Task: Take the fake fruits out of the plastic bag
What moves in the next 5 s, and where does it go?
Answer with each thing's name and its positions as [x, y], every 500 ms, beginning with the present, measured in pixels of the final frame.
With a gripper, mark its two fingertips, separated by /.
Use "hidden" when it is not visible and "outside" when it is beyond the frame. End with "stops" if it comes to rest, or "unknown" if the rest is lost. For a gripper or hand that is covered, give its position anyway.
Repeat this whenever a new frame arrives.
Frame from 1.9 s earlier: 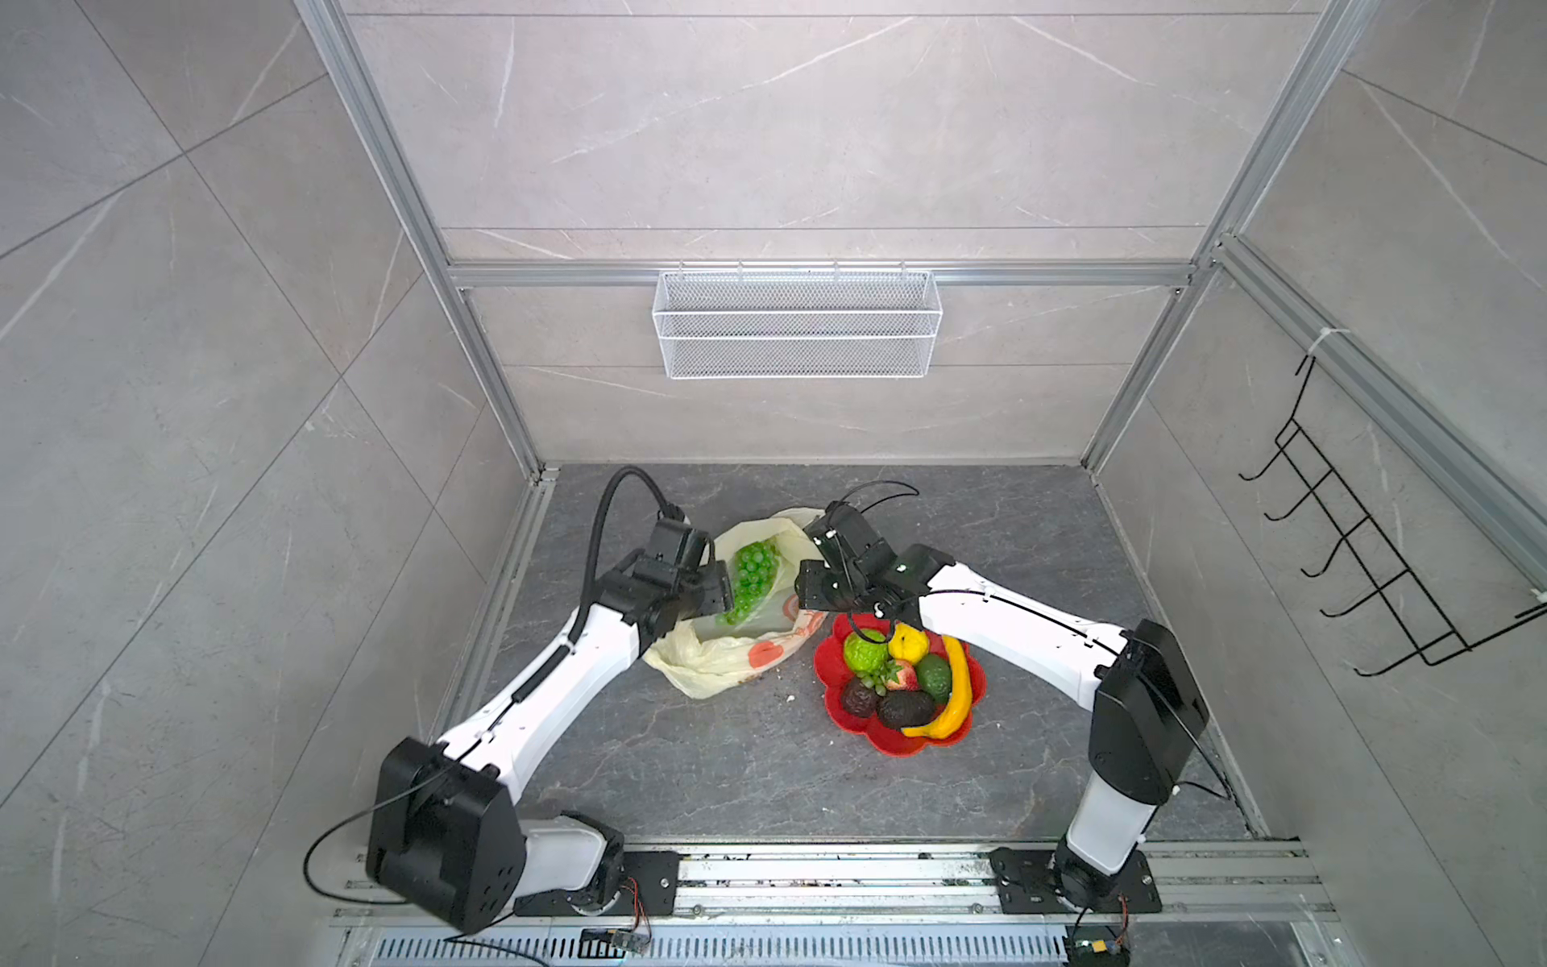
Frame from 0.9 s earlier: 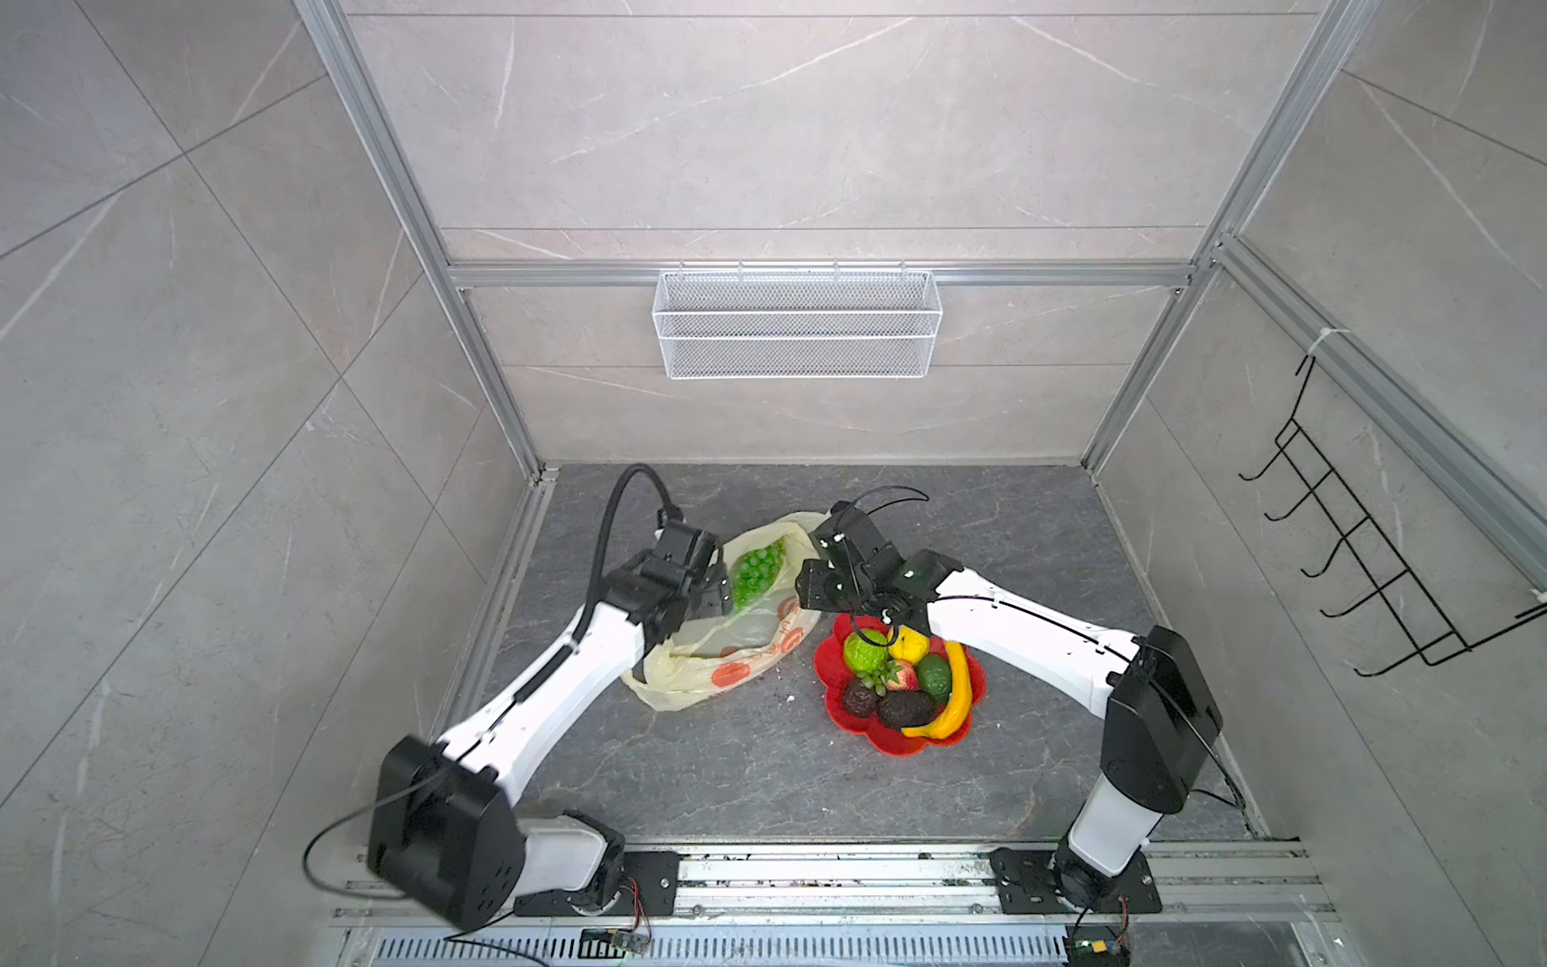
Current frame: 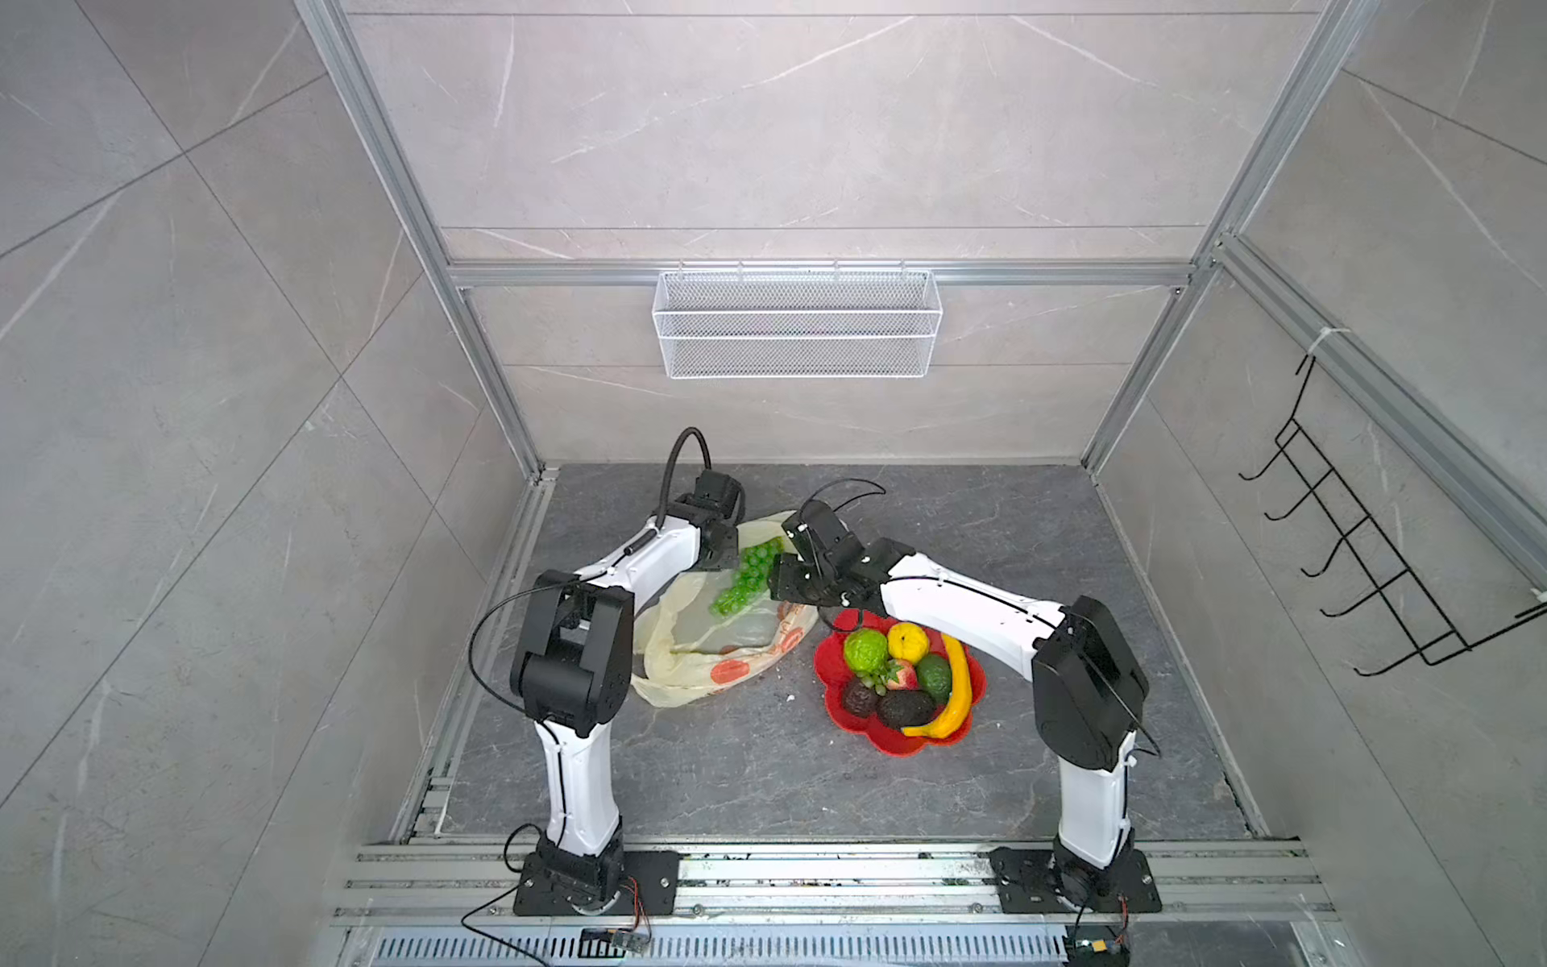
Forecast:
green grape bunch: [747, 578] [749, 582] [737, 612] [732, 616] [732, 614] [732, 612] [732, 613] [728, 618] [722, 625] stops
pale yellow plastic bag: [723, 621] [736, 628] [735, 648] [730, 655] [734, 653] [737, 650] [741, 645] [739, 645] [733, 648] [727, 648] [720, 644]
left gripper: [730, 563]/[720, 558] [739, 570]/[734, 547] [718, 604]/[713, 583] [699, 604]/[691, 585] stops
right gripper: [773, 595]/[776, 561] [765, 592]/[767, 559] [754, 590]/[759, 556] [725, 595]/[728, 561] [728, 585]/[729, 552] [730, 575]/[730, 544] [725, 577]/[725, 546] [724, 580]/[726, 548] [726, 585]/[732, 552] stops

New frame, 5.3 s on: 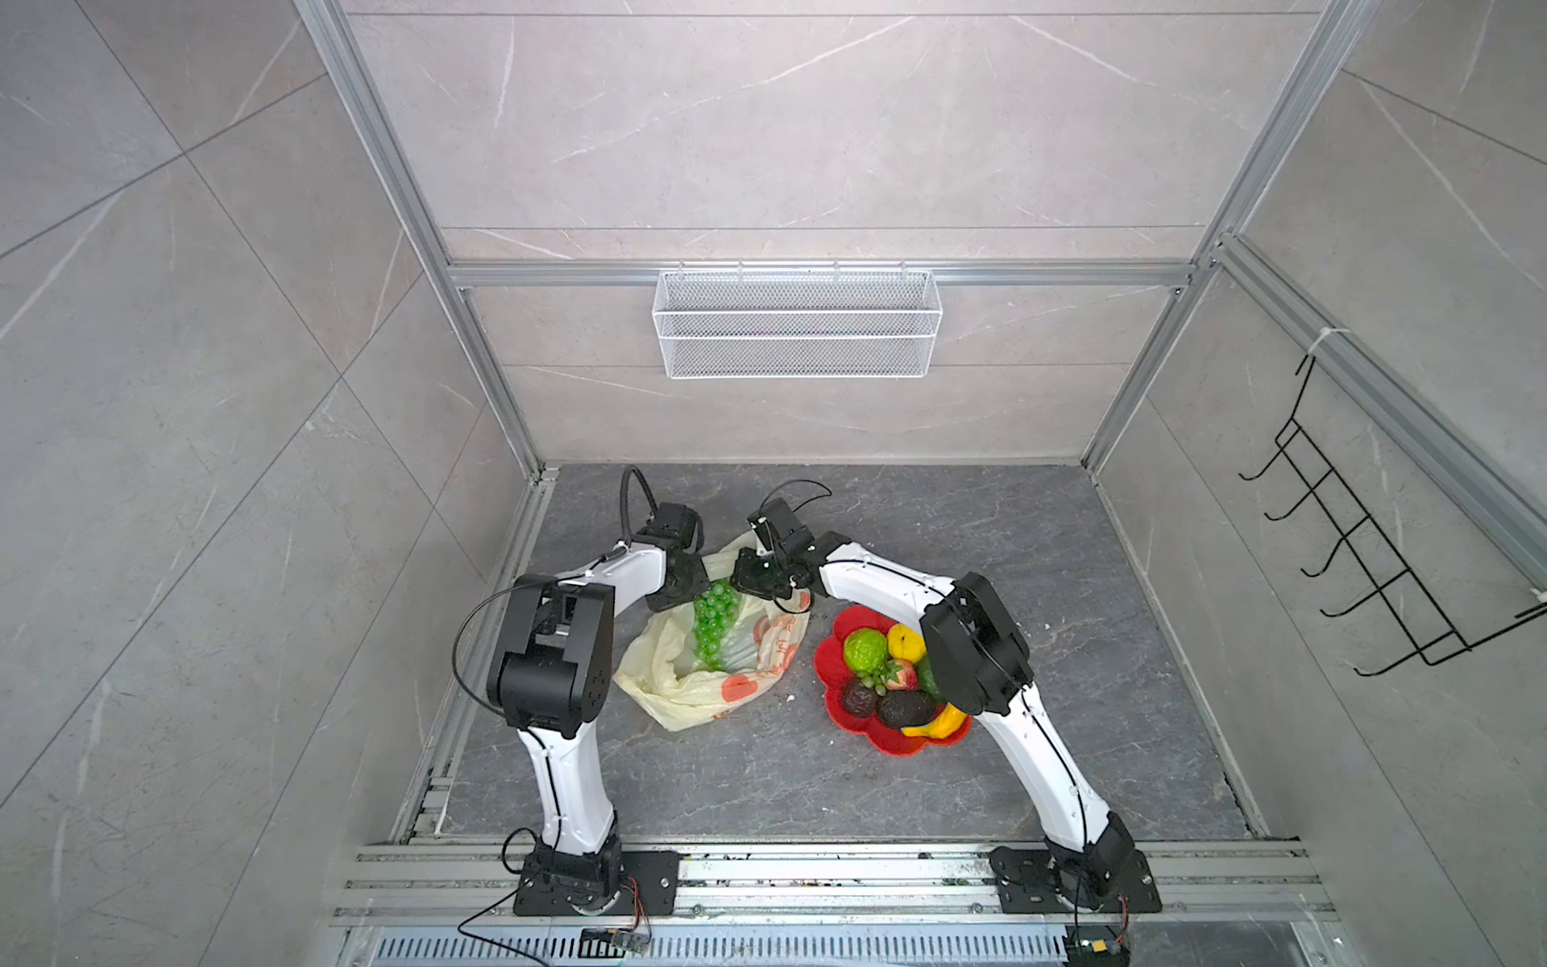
green grape bunch: [713, 621] [721, 612] [728, 611] [724, 620] [720, 625] [723, 625] [731, 621] [751, 601] [798, 595] [840, 625] [856, 650]
right gripper: [732, 587]/[740, 556] [730, 577]/[740, 549] [725, 574]/[736, 553] [723, 582]/[731, 564] [723, 589]/[731, 570] [728, 593]/[737, 577] [736, 589]/[744, 576] [758, 569]/[764, 557] [809, 566]/[814, 554] [848, 596]/[852, 583] [856, 624]/[858, 607]

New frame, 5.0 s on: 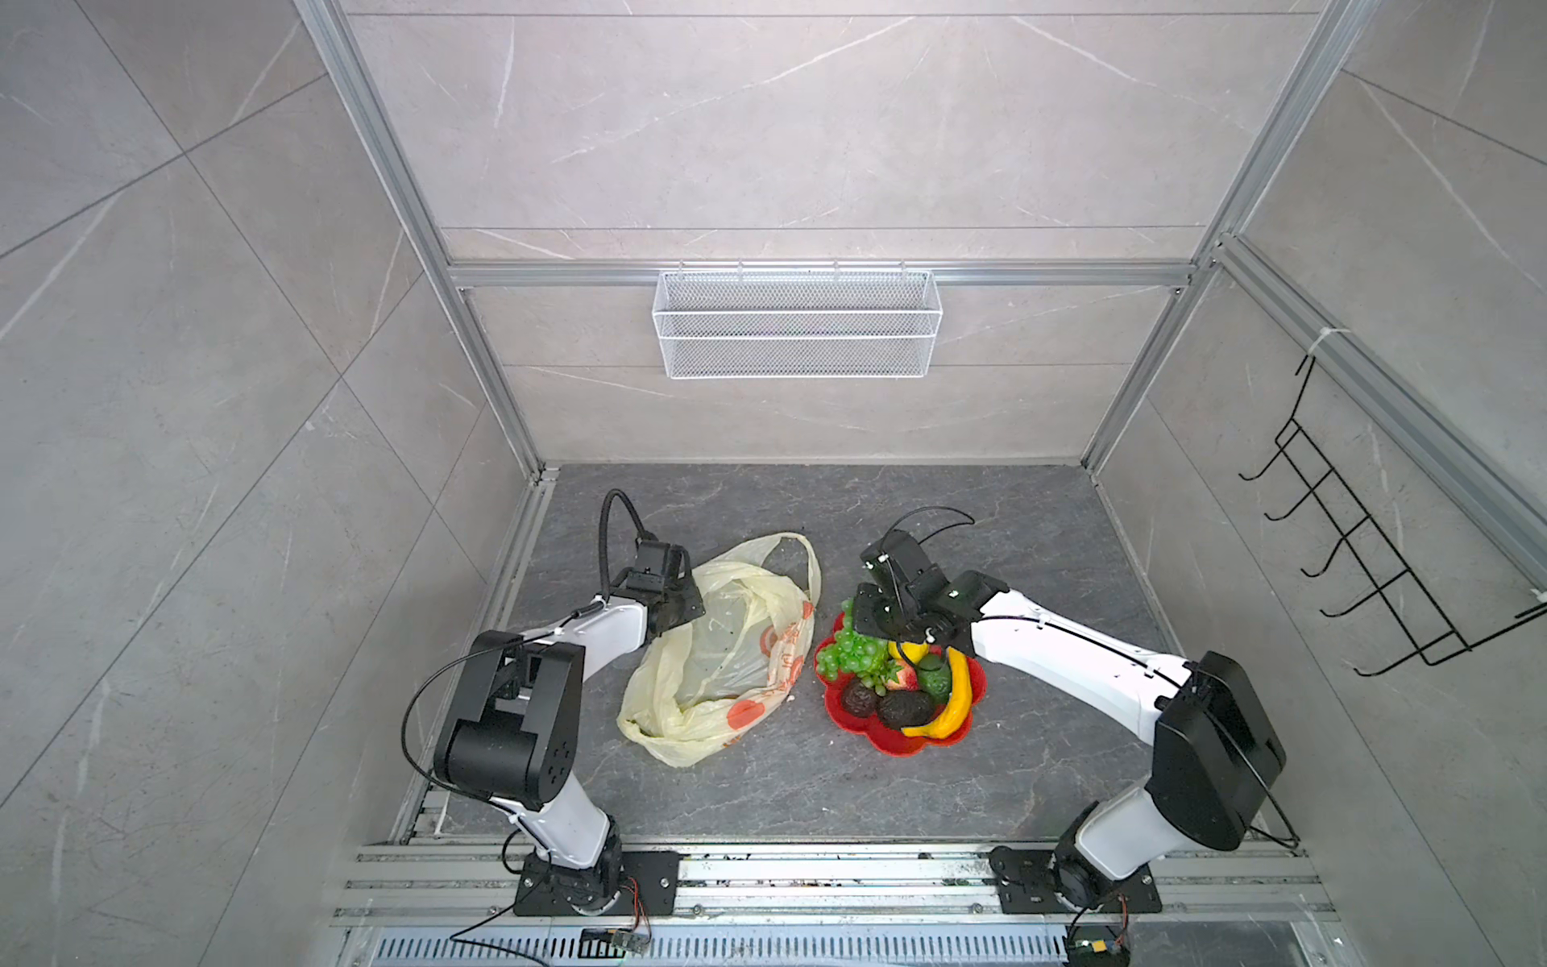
green grape bunch: [856, 650] [858, 650] [857, 646] [853, 638] [853, 637] [854, 635] [858, 631] [858, 629] [858, 627] [851, 625] [828, 620]
pale yellow plastic bag: [720, 653] [720, 653] [720, 653] [720, 653] [720, 653] [720, 653] [723, 642] [762, 594] [802, 546] [808, 536] [809, 533]
red scalloped fruit bowl: [899, 679] [899, 679] [899, 679] [899, 679] [899, 679] [899, 679] [899, 679] [899, 679] [899, 679] [892, 677] [869, 670]
left gripper: [701, 614]/[694, 607] [701, 614]/[694, 607] [701, 614]/[694, 607] [701, 614]/[694, 607] [701, 614]/[694, 607] [702, 613]/[695, 606] [709, 596]/[702, 586] [757, 549]/[753, 531] [805, 503]/[804, 475] [778, 533]/[776, 497] [729, 595]/[722, 558]
right gripper: [856, 624]/[858, 607] [858, 624]/[863, 607] [859, 621]/[868, 610] [861, 608]/[882, 624] [861, 602]/[891, 622] [863, 597]/[896, 618] [875, 592]/[911, 612] [918, 618]/[946, 616] [961, 645]/[982, 620] [948, 646]/[964, 620] [923, 640]/[928, 616]

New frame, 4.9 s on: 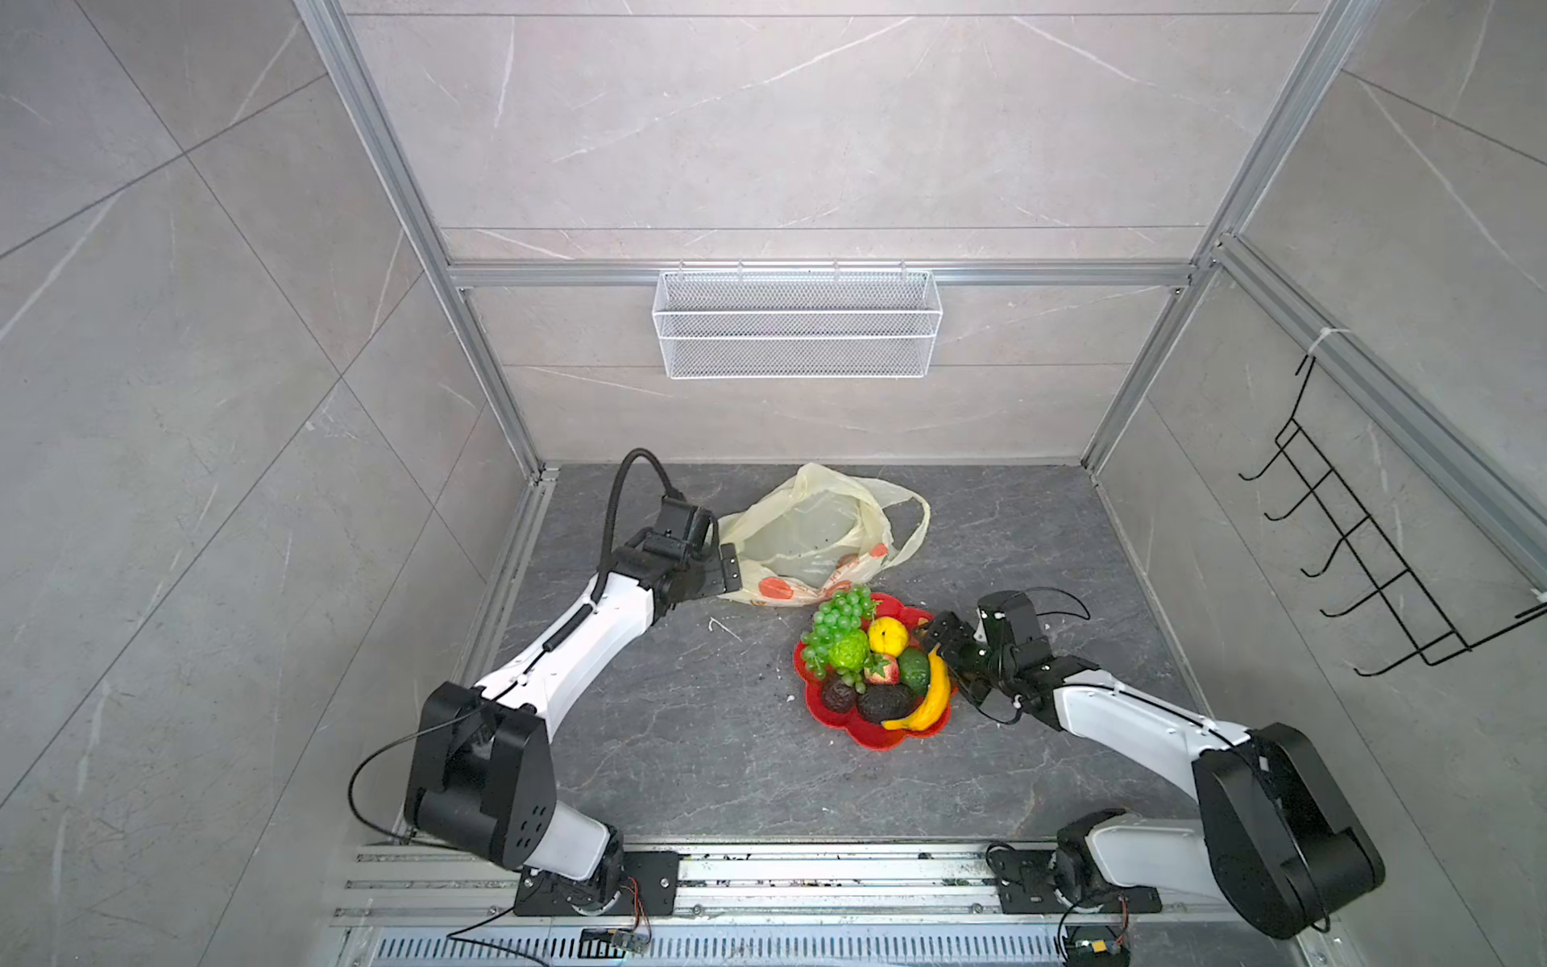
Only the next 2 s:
green grape bunch: [836, 621] [793, 614] stops
red scalloped fruit bowl: [877, 672] [836, 660] stops
left gripper: [740, 587]/[732, 549] [689, 626]/[679, 595] [673, 618]/[673, 585] [654, 634]/[585, 625] [643, 619]/[554, 629]
right gripper: [931, 643]/[935, 619] [892, 629]/[897, 604] [942, 616]/[957, 586] [979, 606]/[1060, 614] [974, 604]/[1066, 616]

